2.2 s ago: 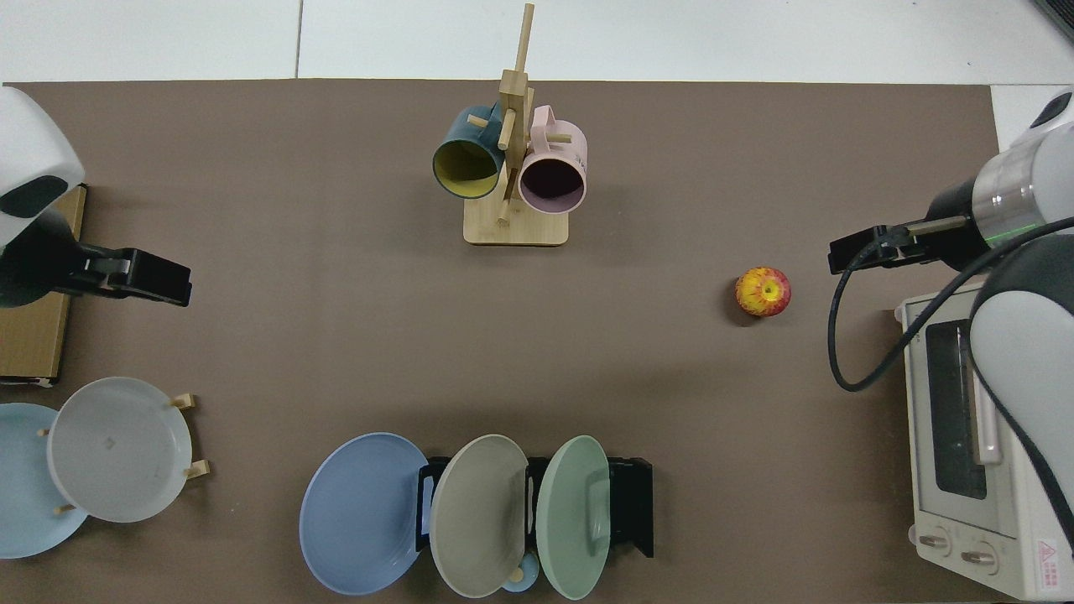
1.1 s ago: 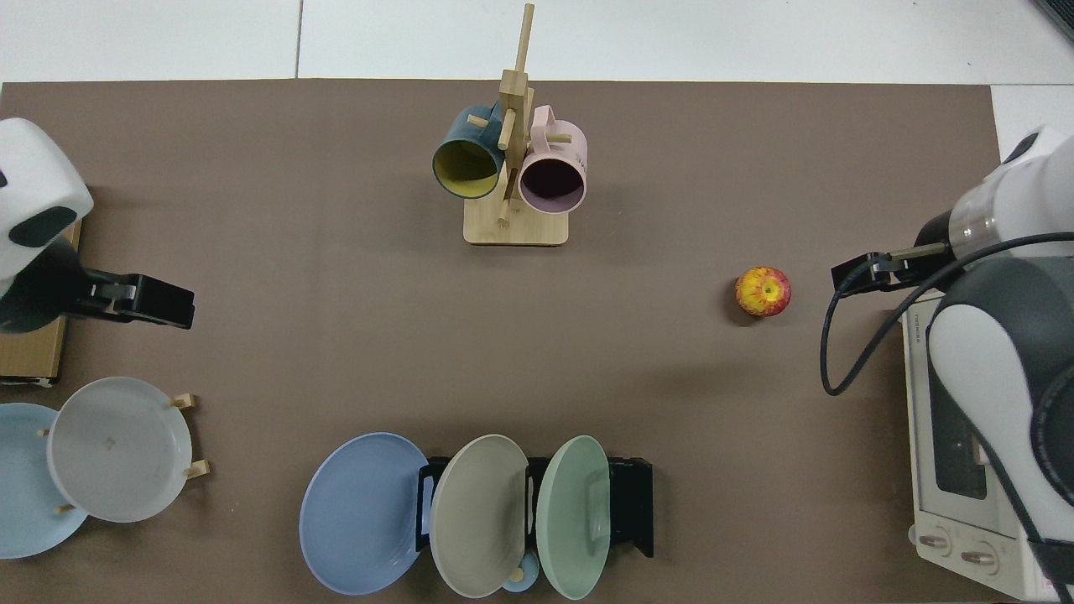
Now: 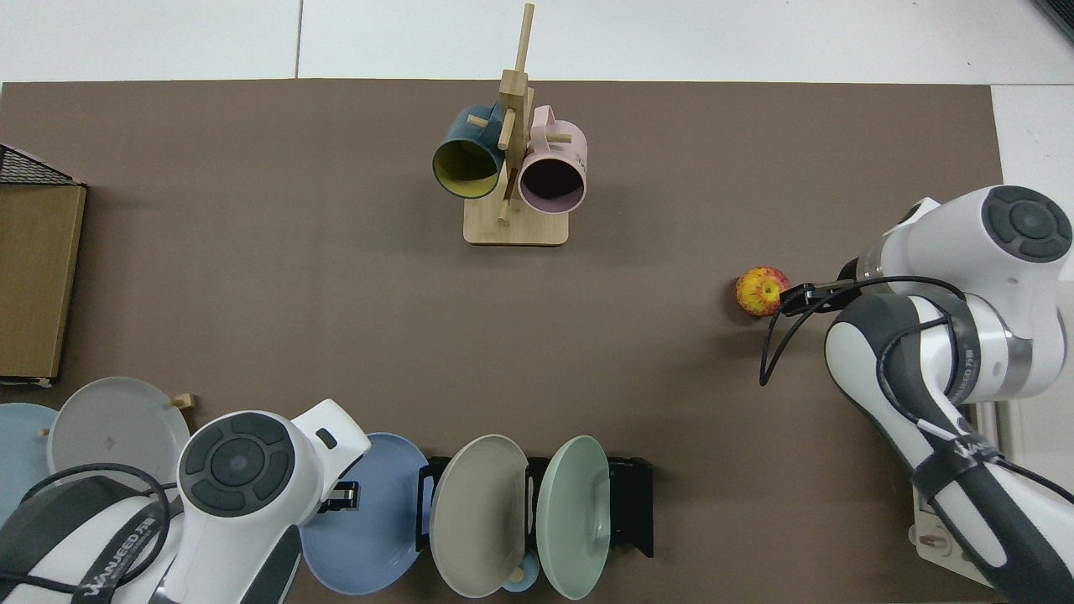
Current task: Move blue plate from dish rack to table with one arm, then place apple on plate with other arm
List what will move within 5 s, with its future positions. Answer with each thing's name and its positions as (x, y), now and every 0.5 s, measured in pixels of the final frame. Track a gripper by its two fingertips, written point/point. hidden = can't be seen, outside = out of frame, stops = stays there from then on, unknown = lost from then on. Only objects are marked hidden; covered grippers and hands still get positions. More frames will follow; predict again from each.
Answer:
blue plate: (366, 513) (366, 513) (366, 513) (366, 513) (366, 513) (366, 513) (357, 515) (322, 504) (280, 436) (292, 361) (340, 345)
robot's left gripper: (333, 502)/(261, 502) (331, 508)/(275, 506) (331, 508)/(278, 507) (326, 508)/(283, 507) (312, 509)/(304, 509) (311, 510)/(306, 510) (299, 513)/(293, 513) (265, 520)/(258, 520) (196, 435)/(189, 435) (208, 357)/(202, 357) (263, 340)/(258, 340)
robot's right gripper: (854, 305)/(791, 310) (847, 302)/(785, 306) (817, 296)/(756, 297) (797, 292)/(738, 293) (797, 286)/(738, 287) (791, 280)/(733, 281) (791, 277)/(733, 278) (792, 278)/(734, 279) (784, 279)/(740, 279) (785, 279)/(741, 280) (800, 259)/(753, 261)

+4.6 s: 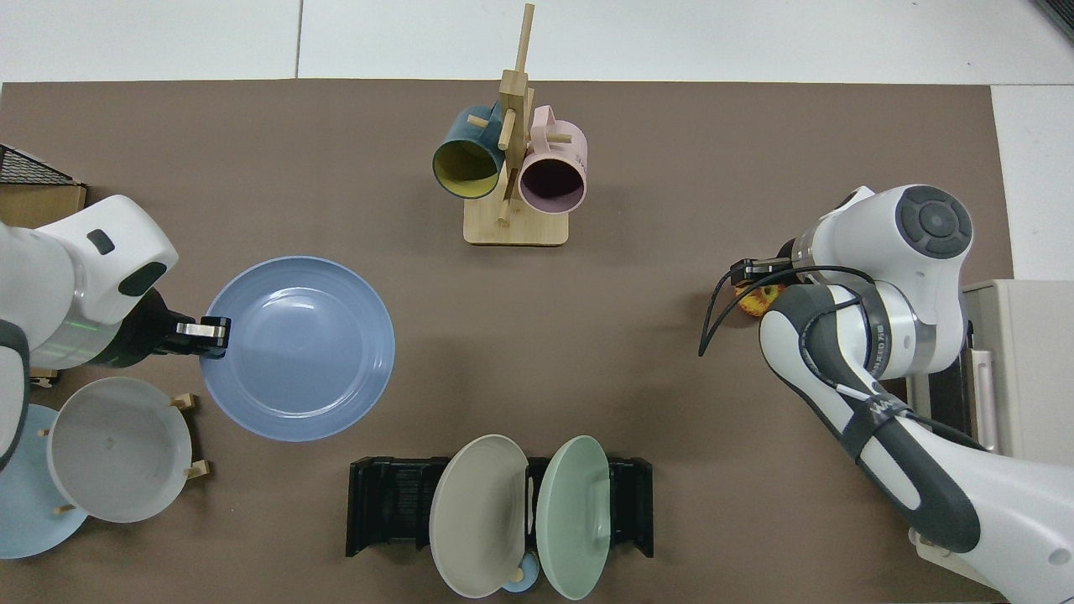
blue plate: (297, 347) (352, 345) (413, 348) (451, 339) (484, 341) (505, 345) stops
red-yellow apple: (762, 292) (777, 273) (805, 256) (803, 256) (780, 261) (751, 269) (719, 278) (646, 297) (562, 318) (523, 332) (514, 341)
robot's left gripper: (219, 349)/(213, 349) (280, 343)/(275, 343) (364, 349)/(360, 349) (390, 339)/(386, 339) (435, 341)/(432, 341) (464, 345)/(444, 345) (473, 328)/(420, 324) (376, 311)/(304, 298) (240, 301)/(157, 285) (209, 312)/(123, 298) (184, 322)/(95, 307)
robot's right gripper: (785, 279)/(741, 280) (803, 253)/(755, 255) (836, 237)/(780, 241) (837, 237)/(780, 241) (809, 240)/(750, 245) (778, 249)/(719, 253) (754, 260)/(695, 264) (681, 274)/(624, 275) (589, 300)/(534, 298) (542, 322)/(492, 321) (541, 326)/(495, 326)

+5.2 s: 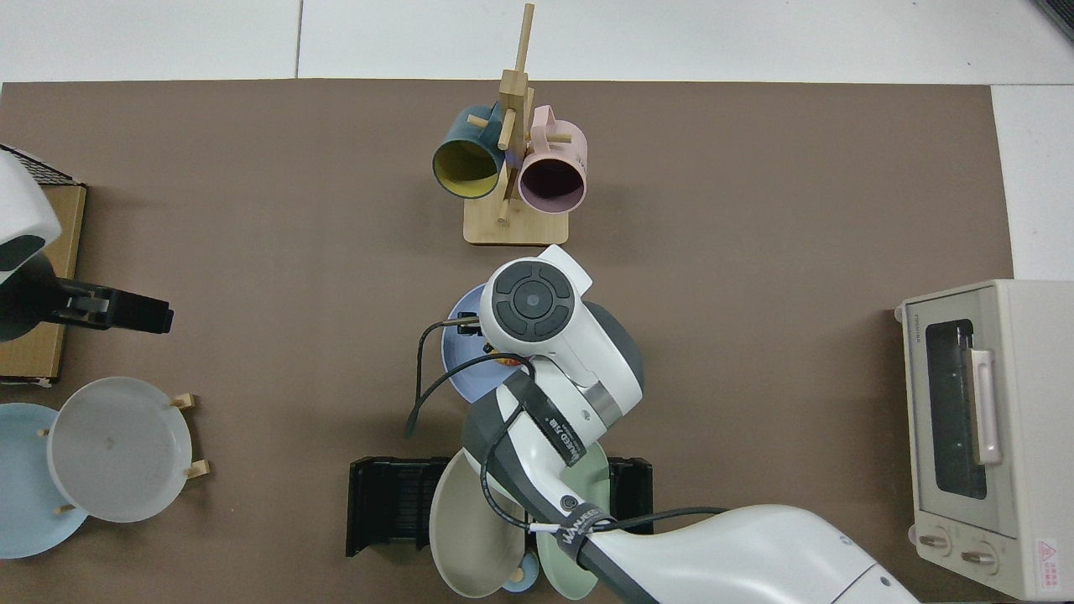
robot's left gripper: (165, 322)/(74, 310) (156, 320)/(63, 308) (154, 306)/(59, 294) (154, 306)/(60, 294) (156, 307)/(61, 294) (156, 307)/(61, 294) (156, 307)/(61, 294) (155, 308)/(60, 295) (154, 308)/(60, 295) (154, 307)/(59, 295) (182, 307)/(88, 293)
robot's right gripper: (534, 328)/(487, 328) (537, 330)/(480, 331) (547, 314)/(485, 318) (658, 259)/(585, 267) (895, 237)/(809, 252) (945, 274)/(857, 288) (939, 292)/(853, 305) (900, 299)/(812, 317) (944, 297)/(855, 308) (953, 297)/(864, 306) (953, 297)/(864, 306)

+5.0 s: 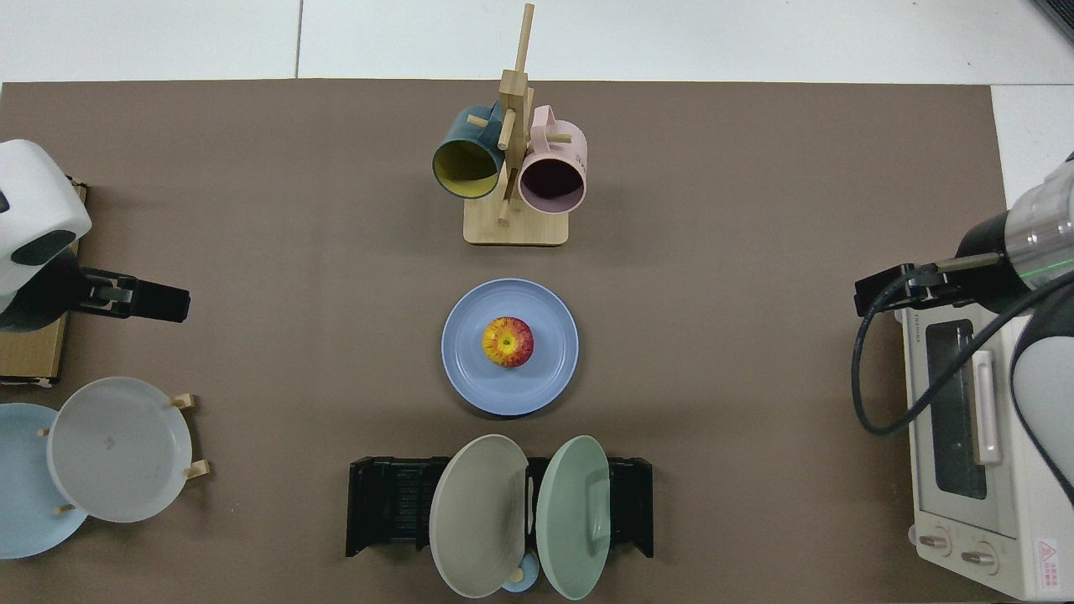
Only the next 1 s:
robot's left gripper: (182, 308)/(87, 293) (167, 304)/(72, 292) (148, 300)/(51, 289)

